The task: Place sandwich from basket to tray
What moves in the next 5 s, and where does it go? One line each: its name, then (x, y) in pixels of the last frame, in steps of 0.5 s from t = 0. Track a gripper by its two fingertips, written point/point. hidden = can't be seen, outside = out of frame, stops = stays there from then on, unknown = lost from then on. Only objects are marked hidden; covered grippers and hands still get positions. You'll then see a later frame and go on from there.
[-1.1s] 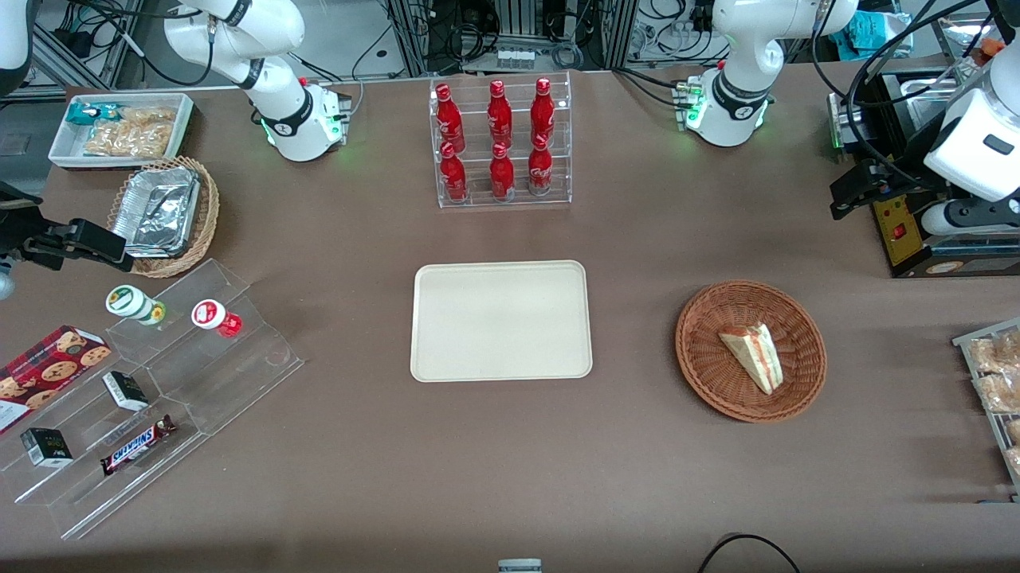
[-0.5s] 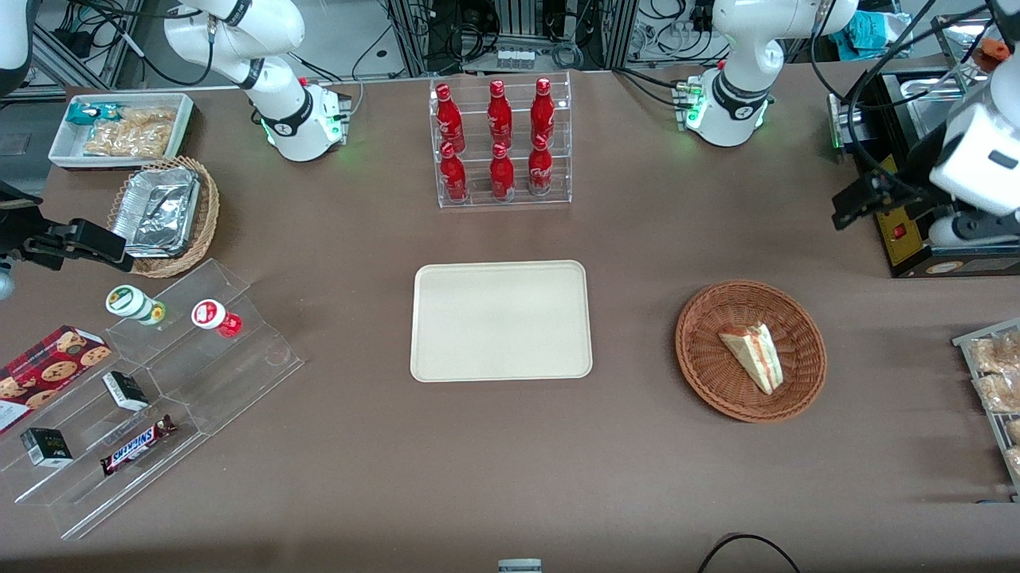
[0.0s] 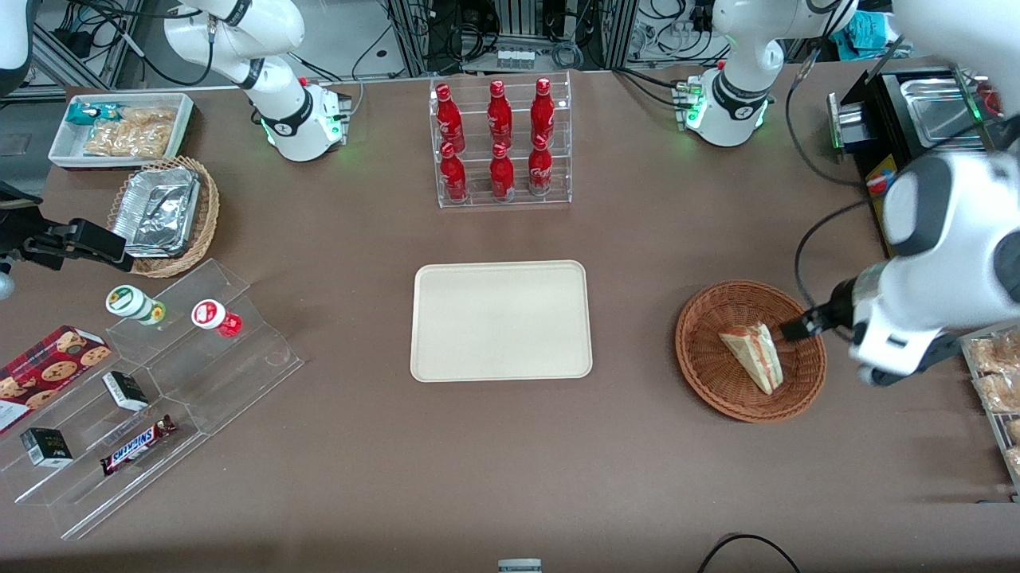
triangular sandwich: (754, 355) (754, 355) (754, 355) (754, 354) hidden hidden hidden (501, 320) stops
gripper: (784, 329)/(832, 307) (765, 367)/(803, 341) (750, 364)/(781, 336) (748, 350)/(762, 336) (719, 342)/(727, 335) (579, 312)/(590, 308) (507, 307)/(518, 305) (498, 307)/(510, 306) (485, 305)/(520, 303) (543, 300)/(595, 293) (683, 263)/(741, 257)

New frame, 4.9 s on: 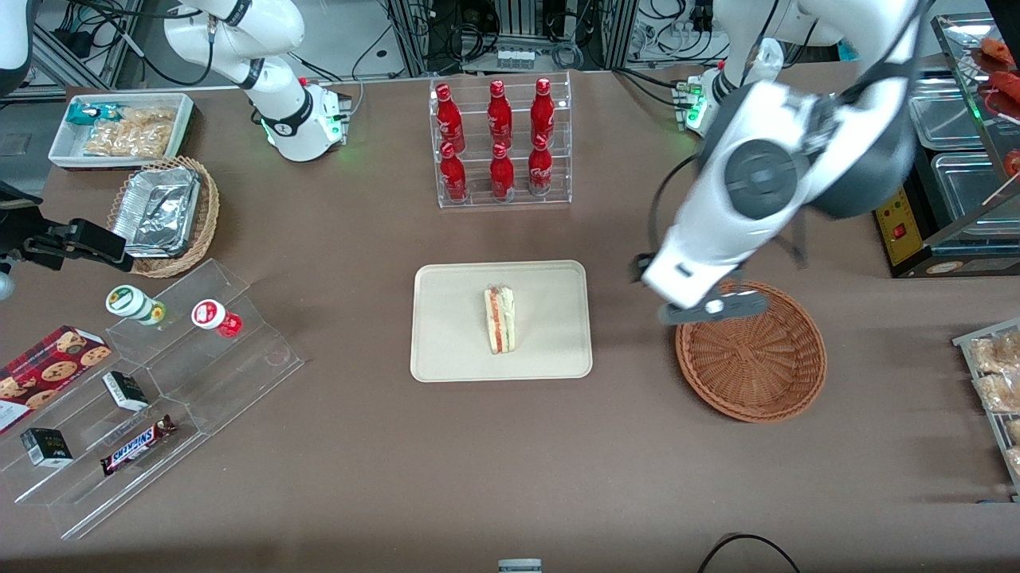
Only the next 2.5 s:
gripper: (645, 280)/(701, 274) (775, 225)/(838, 217) (811, 221)/(875, 210) (818, 221)/(882, 210) (828, 216)/(895, 205) (829, 215)/(897, 208)

